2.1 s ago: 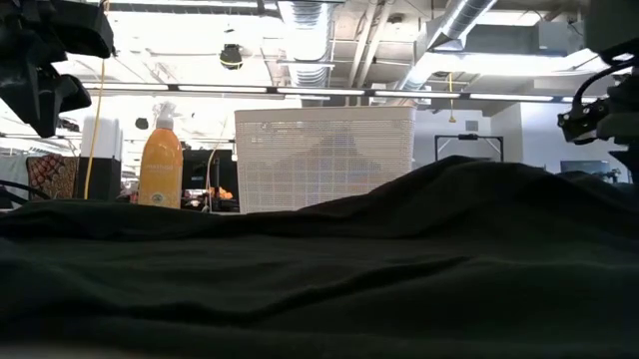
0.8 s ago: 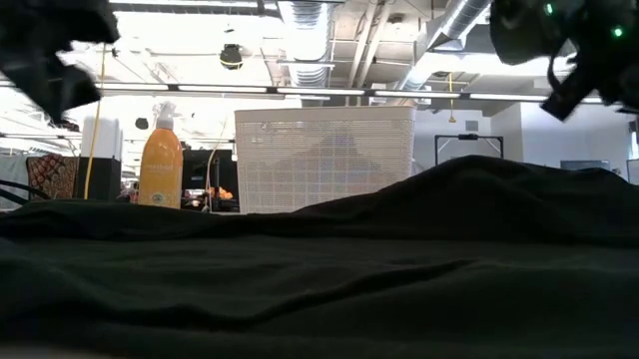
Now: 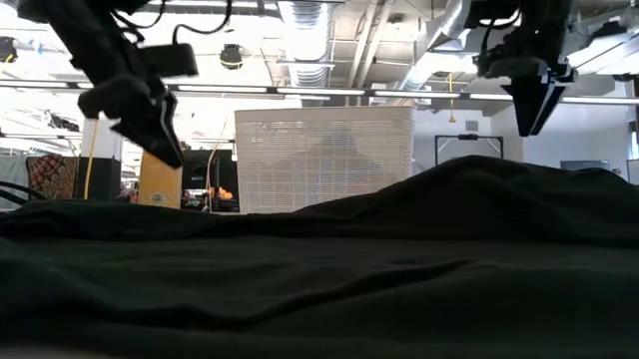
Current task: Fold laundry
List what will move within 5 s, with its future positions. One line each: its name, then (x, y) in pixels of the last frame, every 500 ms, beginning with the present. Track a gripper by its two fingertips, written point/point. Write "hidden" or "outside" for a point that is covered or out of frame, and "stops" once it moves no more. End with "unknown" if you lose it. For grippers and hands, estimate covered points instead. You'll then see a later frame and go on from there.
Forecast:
dark green garment: (324, 271) (324, 271) (324, 271) (324, 271) (324, 271) (324, 271) (324, 271) (324, 271) (324, 271) (324, 265) (321, 219)
robot's left gripper: (186, 160)/(182, 163) (152, 233)/(144, 239) (145, 177)/(135, 176) outside outside outside outside outside outside outside outside
robot's right gripper: (527, 149)/(537, 146) (517, 158)/(526, 154) (585, 76)/(565, 100) outside outside outside outside outside outside outside outside

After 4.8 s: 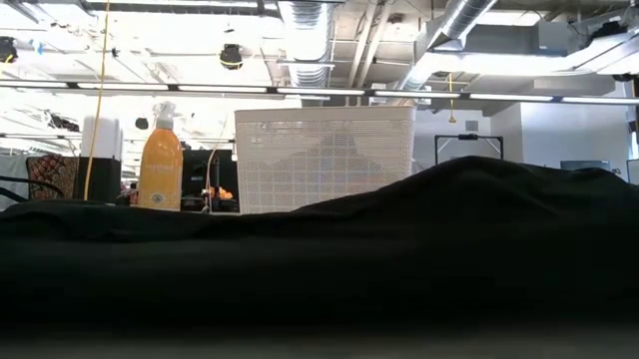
dark green garment: (324, 259) (318, 173) (318, 141) (311, 157) (323, 184) (344, 211) (344, 211) (344, 211) (344, 224) (344, 236) (348, 239)
robot's left gripper: outside outside outside outside (104, 81)/(104, 81) (117, 125)/(115, 129) (146, 119)/(138, 116) (144, 220)/(141, 222) (106, 252)/(106, 252) outside outside
robot's right gripper: outside outside outside outside (588, 120)/(588, 120) (574, 145)/(574, 140) (542, 77)/(533, 94) (540, 214)/(540, 214) (634, 302)/(633, 301) outside outside

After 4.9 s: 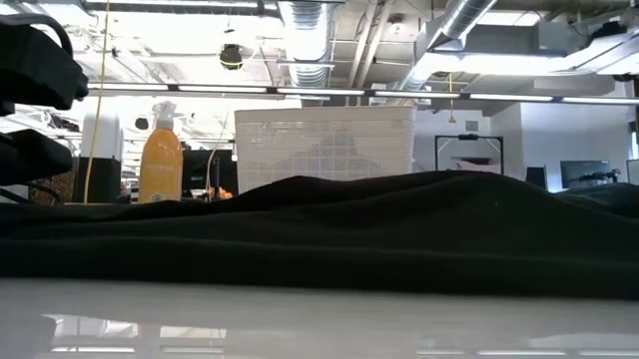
dark green garment: (344, 237) (369, 249) (379, 247) (389, 245) (399, 242) stops
robot's left gripper: outside (61, 260)/(60, 260) (151, 235)/(151, 235) (185, 156)/(184, 156) (105, 213)/(105, 213) (92, 231)/(92, 231) (88, 234)/(88, 234) (89, 208)/(88, 208) (171, 162)/(171, 162) (142, 194)/(142, 194) (115, 225)/(115, 225)
robot's right gripper: outside outside outside outside outside (586, 198)/(578, 197) (618, 347)/(606, 344) outside (589, 264)/(578, 265) (344, 158)/(342, 161) (282, 170)/(282, 171)

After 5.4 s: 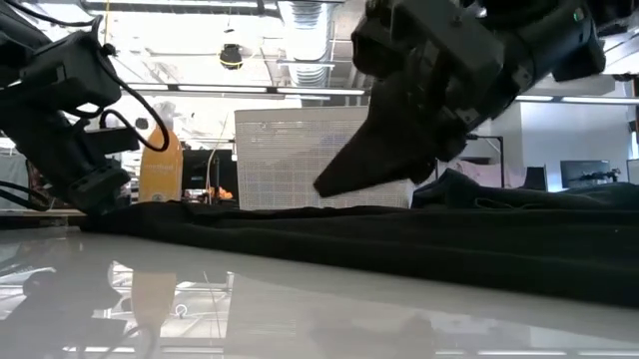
dark green garment: (399, 243) (407, 250) (407, 250) (407, 250) (407, 250) (405, 249) (402, 247) (402, 248) (404, 250) (412, 257) (420, 264)
robot's left gripper: (121, 227)/(121, 227) (116, 230)/(116, 230) (111, 232)/(111, 232) (132, 203)/(132, 203) (216, 111)/(216, 111) (311, 208)/(311, 208) (290, 229)/(290, 229) (319, 160)/(319, 160) (207, 251)/(207, 251) (191, 224)/(191, 224) (350, 159)/(350, 159)
robot's right gripper: (311, 211)/(312, 212) (324, 301)/(325, 301) (345, 256)/(345, 256) (349, 196)/(350, 196) (386, 238)/(386, 238) (461, 243)/(461, 243) (556, 270)/(555, 268) (630, 200)/(628, 200) outside outside outside

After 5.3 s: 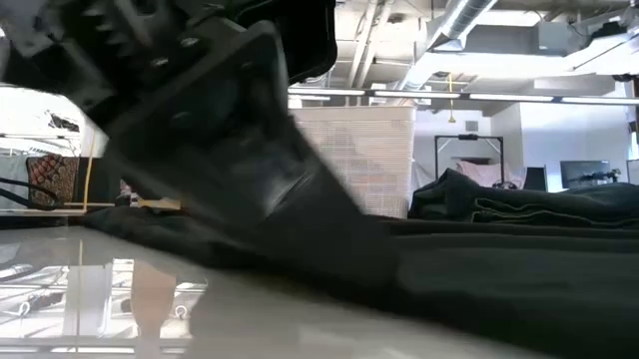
dark green garment: (424, 268) (424, 269) (424, 269) (424, 269) (424, 269) (424, 269) (424, 269) (424, 269) (424, 269) (410, 276) (399, 281)
robot's left gripper: (338, 354)/(338, 354) (256, 198)/(256, 198) outside stops

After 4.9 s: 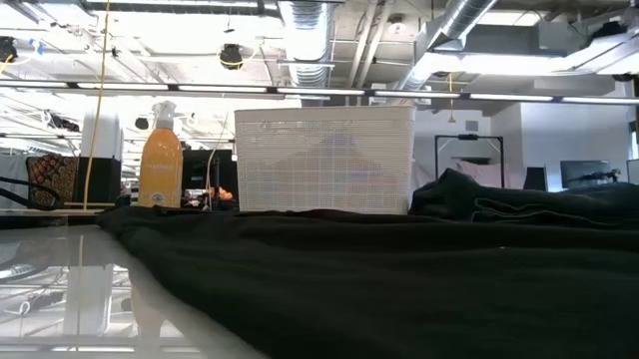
dark green garment: (399, 281) (409, 274) (451, 240) (459, 217) (459, 196) (414, 277) (424, 228) (434, 179) (427, 190) (415, 255) (424, 261)
robot's left gripper: outside outside outside outside outside outside outside outside (367, 202)/(367, 202) (578, 209)/(578, 209) (554, 10)/(554, 10)

